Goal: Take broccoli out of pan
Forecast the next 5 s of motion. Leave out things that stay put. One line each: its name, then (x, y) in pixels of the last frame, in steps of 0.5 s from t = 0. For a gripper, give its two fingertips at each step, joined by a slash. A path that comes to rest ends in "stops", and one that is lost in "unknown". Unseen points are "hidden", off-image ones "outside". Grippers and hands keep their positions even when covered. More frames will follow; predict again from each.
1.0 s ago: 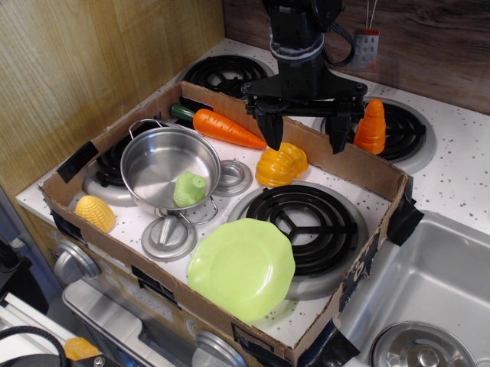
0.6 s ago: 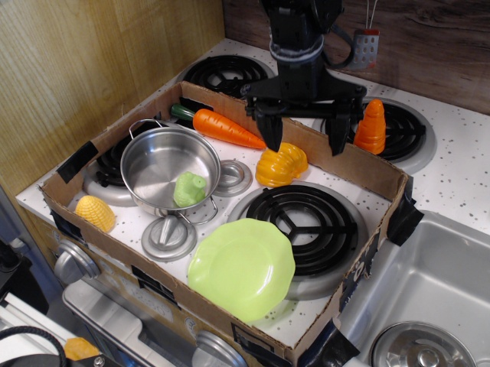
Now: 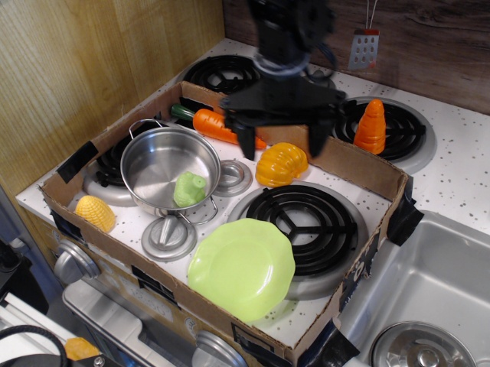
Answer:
green toy broccoli: (190, 190) (190, 190) (190, 190) (190, 190) (190, 190) (189, 189) (188, 188) (193, 171) (197, 147) (258, 158) (308, 172)
black robot gripper: (250, 160)/(315, 157) (199, 154)/(259, 141) (158, 171)/(215, 151) (154, 188)/(207, 163) (164, 203)/(215, 179) (167, 203)/(211, 182) (170, 203)/(207, 186) (174, 183)/(211, 169) (175, 158)/(214, 148) (235, 170)/(274, 158) (286, 185)/(325, 171)

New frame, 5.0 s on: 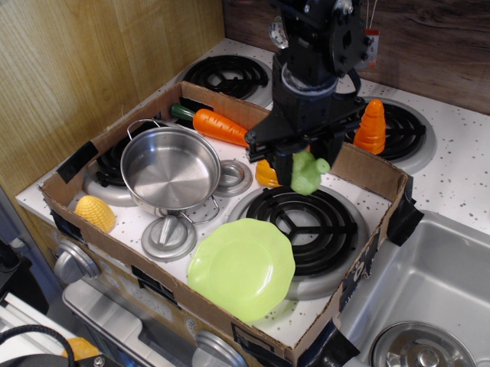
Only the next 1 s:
green toy broccoli: (308, 172) (318, 185) (317, 217)
black robot gripper: (286, 185)/(325, 171) (293, 190)/(336, 176) (281, 189)/(339, 171)

